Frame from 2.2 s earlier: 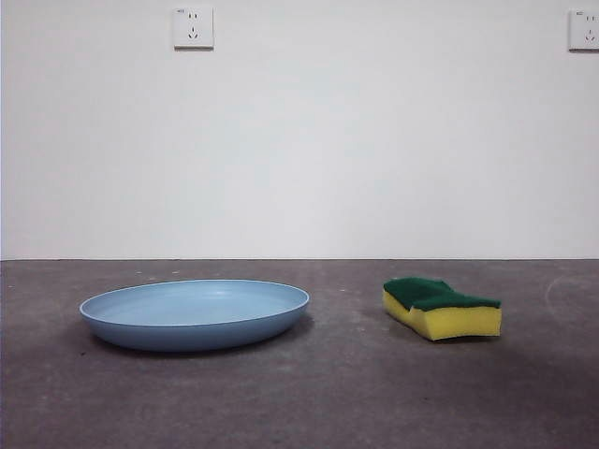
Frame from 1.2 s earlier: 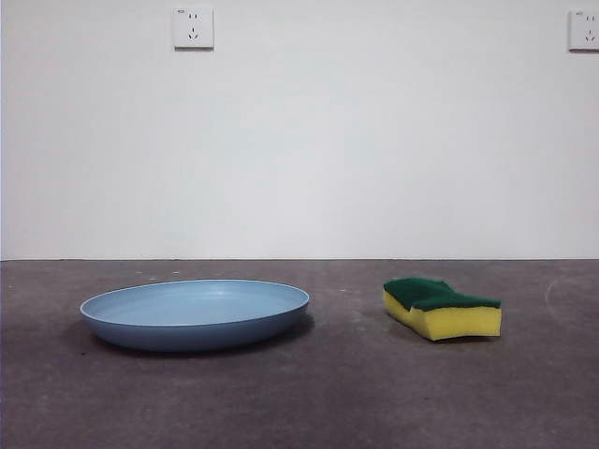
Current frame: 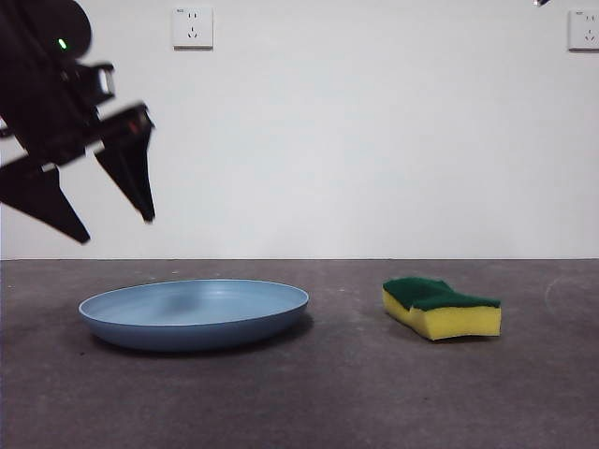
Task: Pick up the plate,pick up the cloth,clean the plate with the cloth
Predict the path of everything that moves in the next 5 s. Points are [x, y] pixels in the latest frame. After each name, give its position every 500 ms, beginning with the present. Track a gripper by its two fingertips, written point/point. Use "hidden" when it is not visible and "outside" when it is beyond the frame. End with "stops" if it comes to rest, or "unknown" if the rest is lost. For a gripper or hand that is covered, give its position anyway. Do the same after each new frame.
blue plate: [194, 315] [194, 315] [196, 314] [202, 277] [186, 133] [169, 139] [169, 139] [173, 142] [243, 177] [330, 164] [339, 170]
yellow and green sponge: [442, 309] [442, 309] [442, 309] [442, 309] [442, 309] [442, 309] [443, 311] [433, 298] [391, 125] [336, 144] [323, 183]
left gripper: [86, 241]/[150, 221] [85, 300]/[148, 287] [95, 306]/[142, 299] [123, 260]/[133, 261] [109, 111]/[119, 110] [95, 115]/[104, 115] [96, 115]/[104, 115] [100, 117]/[109, 117] [164, 151]/[173, 151] [237, 139]/[246, 138] [242, 140]/[251, 139]
right gripper: [536, 5]/[597, 19] [536, 10]/[597, 25] [531, 24]/[597, 41] [500, 68]/[577, 87] [398, 181]/[478, 197] [396, 274]/[465, 276] [413, 308]/[461, 299] [428, 292]/[438, 287] [394, 109]/[406, 109] [333, 132]/[345, 131] [313, 173]/[326, 169]

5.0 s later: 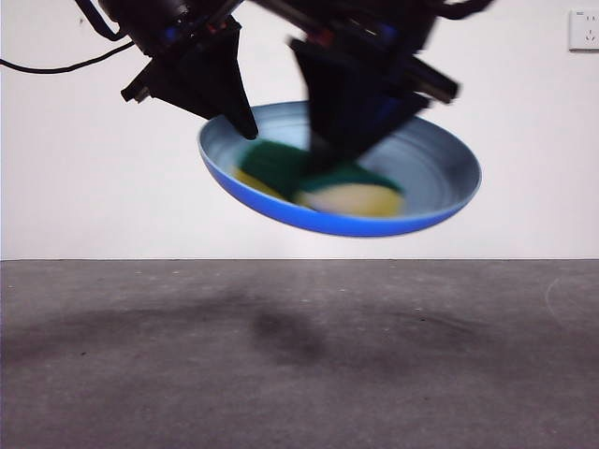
blue plate: [340, 169] [311, 189] [315, 173] [284, 204] [231, 275] [206, 305] [196, 312] stops
yellow and green sponge: [319, 182] [412, 189] [264, 154] [439, 189] [477, 53] [504, 31] [476, 44] [443, 140] [425, 283] [420, 305] [423, 305]
left gripper: [243, 139]/[253, 138] [213, 157]/[223, 157] [212, 146]/[222, 145] [198, 166]/[207, 166] [159, 239]/[167, 239] [135, 286]/[144, 286] [110, 267]/[151, 264] outside outside outside outside
right gripper: [309, 172]/[322, 168] [401, 187]/[412, 182] [262, 145]/[275, 142] [425, 185]/[436, 179] [463, 43]/[474, 39] [490, 20]/[501, 17] [467, 34]/[479, 30] [439, 132]/[450, 127] [420, 277]/[431, 271] [385, 305]/[442, 297] [381, 226]/[462, 228]

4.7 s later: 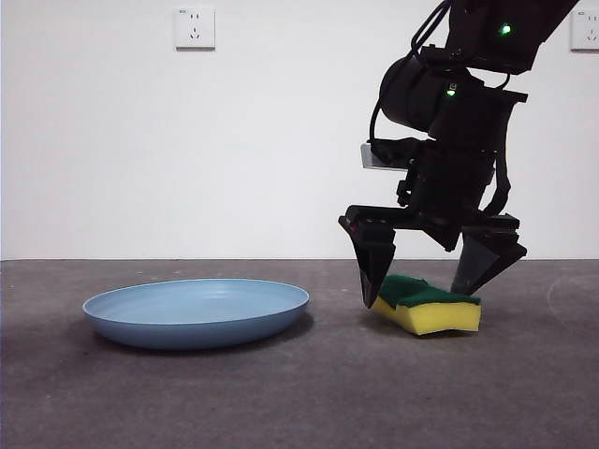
right gripper: [369, 307]/[455, 298] [389, 175]/[467, 182] [420, 30]/[493, 37] [498, 0]/[523, 57] [515, 0]/[529, 68] [515, 0]/[529, 68] [515, 0]/[529, 68] [515, 0]/[529, 68] [515, 0]/[529, 68] outside outside

